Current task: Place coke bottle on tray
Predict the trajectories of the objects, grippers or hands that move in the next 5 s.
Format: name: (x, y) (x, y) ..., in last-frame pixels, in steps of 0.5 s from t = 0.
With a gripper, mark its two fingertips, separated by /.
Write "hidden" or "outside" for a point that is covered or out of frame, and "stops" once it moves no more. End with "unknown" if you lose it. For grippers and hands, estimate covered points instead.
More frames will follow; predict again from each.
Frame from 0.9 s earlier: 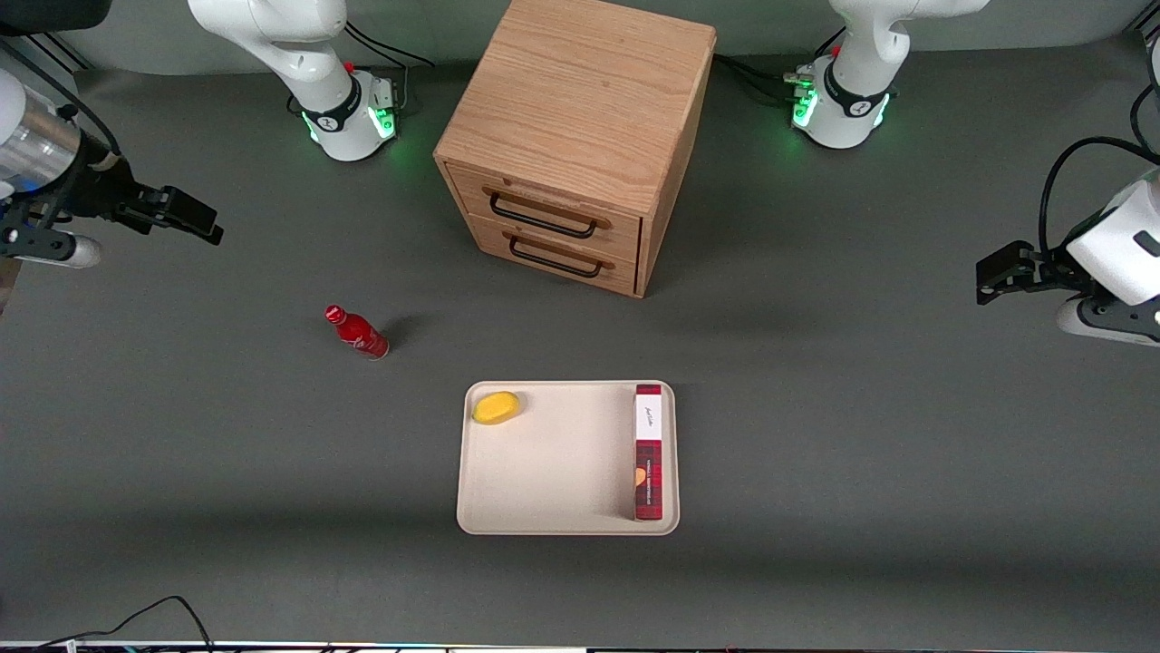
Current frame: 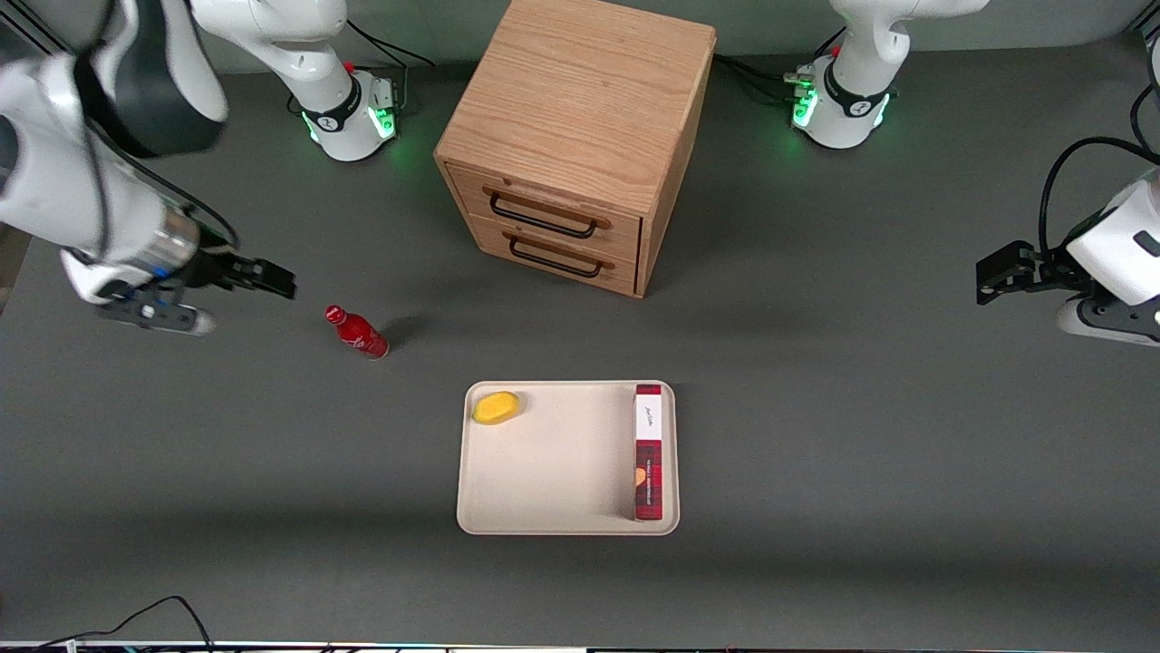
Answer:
red coke bottle: (359, 334) (359, 334) (359, 334) (357, 335) (298, 316) (249, 296) (357, 387) (405, 427) (454, 467) (480, 492) (480, 492)
gripper: (235, 284)/(291, 292) (313, 319)/(361, 328) (325, 321)/(363, 327) (334, 325)/(350, 327) (262, 300)/(283, 301) (192, 278)/(217, 279) (331, 387)/(350, 395) (418, 455)/(434, 466) (446, 475)/(460, 486) (441, 469)/(472, 492) (310, 370)/(375, 391)

